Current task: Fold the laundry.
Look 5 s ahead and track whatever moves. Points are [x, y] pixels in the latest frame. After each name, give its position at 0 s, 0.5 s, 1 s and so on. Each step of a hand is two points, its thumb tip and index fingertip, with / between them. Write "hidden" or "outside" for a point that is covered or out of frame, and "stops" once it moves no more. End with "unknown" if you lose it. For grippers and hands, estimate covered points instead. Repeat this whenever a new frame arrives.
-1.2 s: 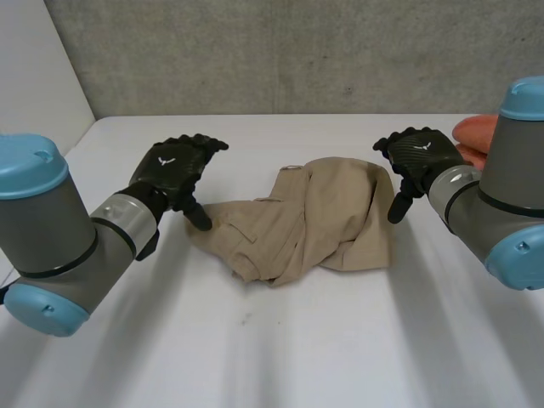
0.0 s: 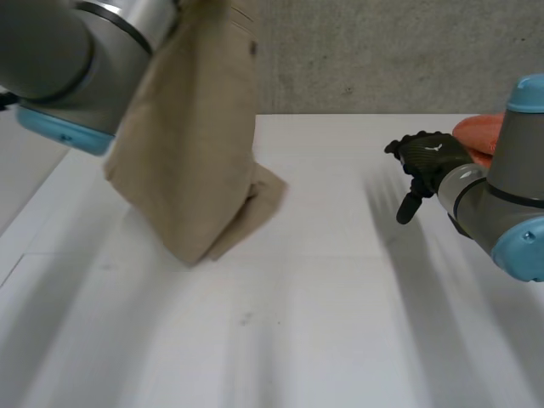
khaki shorts: [196, 136] [249, 248] [259, 276] [259, 273] [258, 269] [258, 264] [275, 269] [292, 207] [262, 120] [218, 184] [228, 216]
left robot hand: outside [261, 198]/[294, 119] [184, 345]/[221, 269] [171, 331]/[193, 292] [181, 316]/[204, 265] [189, 326]/[212, 277] [186, 325]/[201, 299] [178, 295]/[190, 274] outside [193, 225]/[209, 200] [211, 331]/[236, 302]
right robot hand: [402, 219]/[386, 150] [408, 222]/[385, 153] [398, 324]/[351, 268] [379, 311]/[345, 273] [383, 273]/[364, 251] [388, 246]/[378, 232] [420, 280]/[405, 264] [461, 232]/[438, 215] [425, 103]/[407, 76] [371, 194]/[349, 148] [340, 199]/[299, 153]

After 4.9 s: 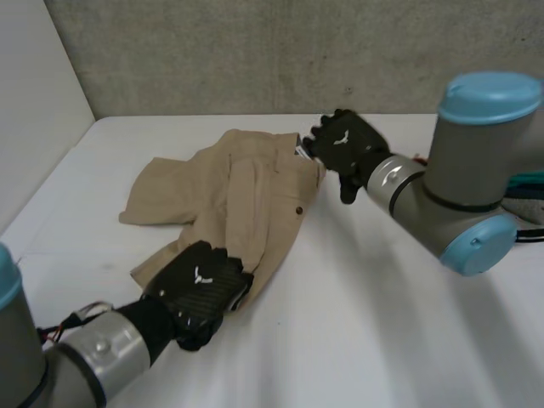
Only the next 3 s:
khaki shorts: [228, 216] [226, 217] [225, 219] [269, 236] [326, 266] [330, 124] [307, 122]
left robot hand: [212, 331]/[238, 301] [203, 335]/[228, 306] [193, 338]/[218, 312] [190, 325]/[208, 301] [202, 304]/[218, 282] outside [184, 240]/[196, 218]
right robot hand: [347, 199]/[305, 150] [311, 200]/[275, 163] [275, 201]/[246, 175] [364, 259]/[341, 242] [436, 294]/[411, 274] outside [380, 229]/[366, 206]

